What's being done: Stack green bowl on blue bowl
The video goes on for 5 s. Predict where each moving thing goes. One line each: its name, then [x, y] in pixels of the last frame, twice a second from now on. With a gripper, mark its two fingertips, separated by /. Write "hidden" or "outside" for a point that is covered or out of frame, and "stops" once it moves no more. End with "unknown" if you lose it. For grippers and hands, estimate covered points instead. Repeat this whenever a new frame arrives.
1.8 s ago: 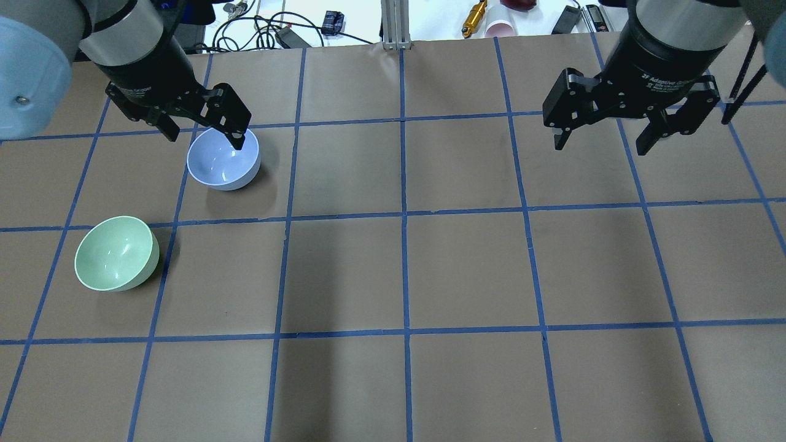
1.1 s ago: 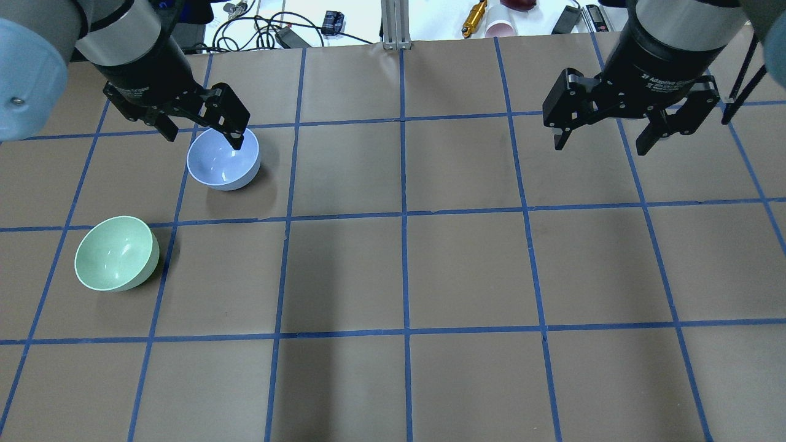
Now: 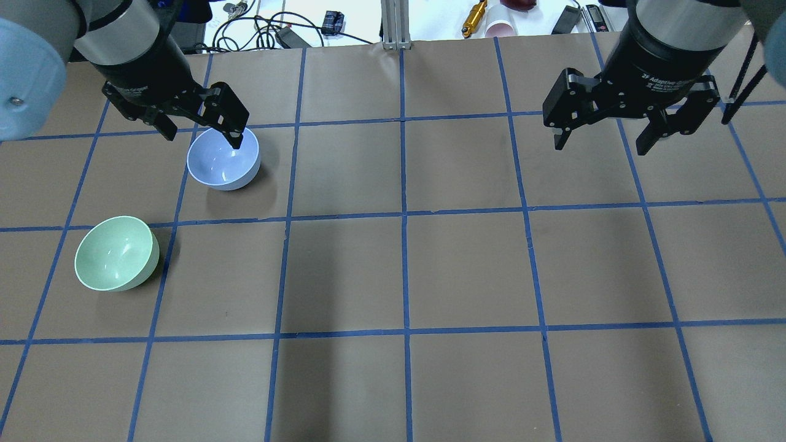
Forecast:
robot's left gripper: [176, 136]/[237, 143] [169, 141]/[229, 147] [116, 158]/[170, 163] [88, 188]/[139, 189] [69, 211]/[115, 210] [58, 226]/[101, 226] [57, 239]/[96, 239] [69, 257]/[107, 255] [73, 268]/[110, 266] [79, 272]/[115, 269] [94, 272]/[111, 271]

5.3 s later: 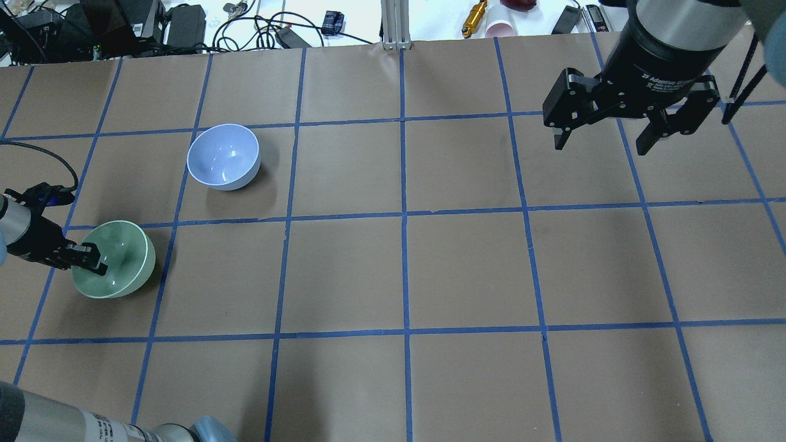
green bowl: [113, 259] [114, 259] [117, 254] [107, 231] [115, 193] [152, 171] [170, 158] [188, 146] [205, 134] [211, 141] [216, 147]
robot's left gripper: [100, 271]/[105, 271] [101, 270]/[106, 269] [100, 263]/[104, 262] [92, 240]/[95, 240] [100, 203]/[102, 202] [140, 185]/[143, 184] [168, 158]/[171, 157] [185, 150]/[188, 149] [187, 150]/[190, 148] [188, 151]/[193, 149] [174, 150]/[199, 140]

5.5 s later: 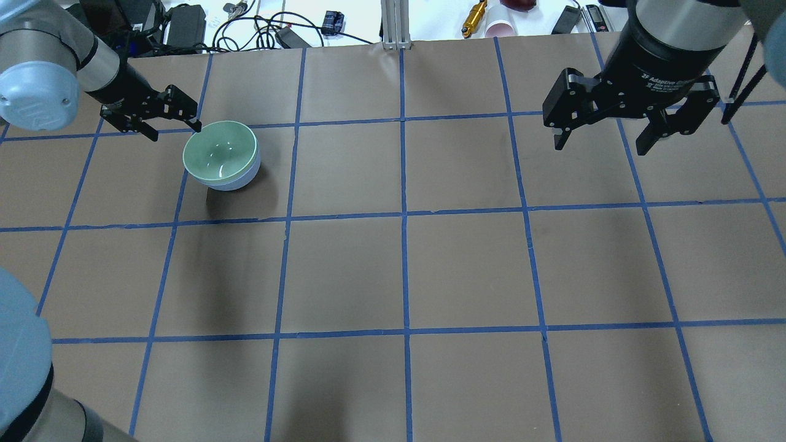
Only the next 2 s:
robot's left gripper: [159, 137]/[199, 128] [177, 126]/[227, 126] [181, 128]/[238, 132] [177, 129]/[237, 133] [174, 137]/[234, 140]

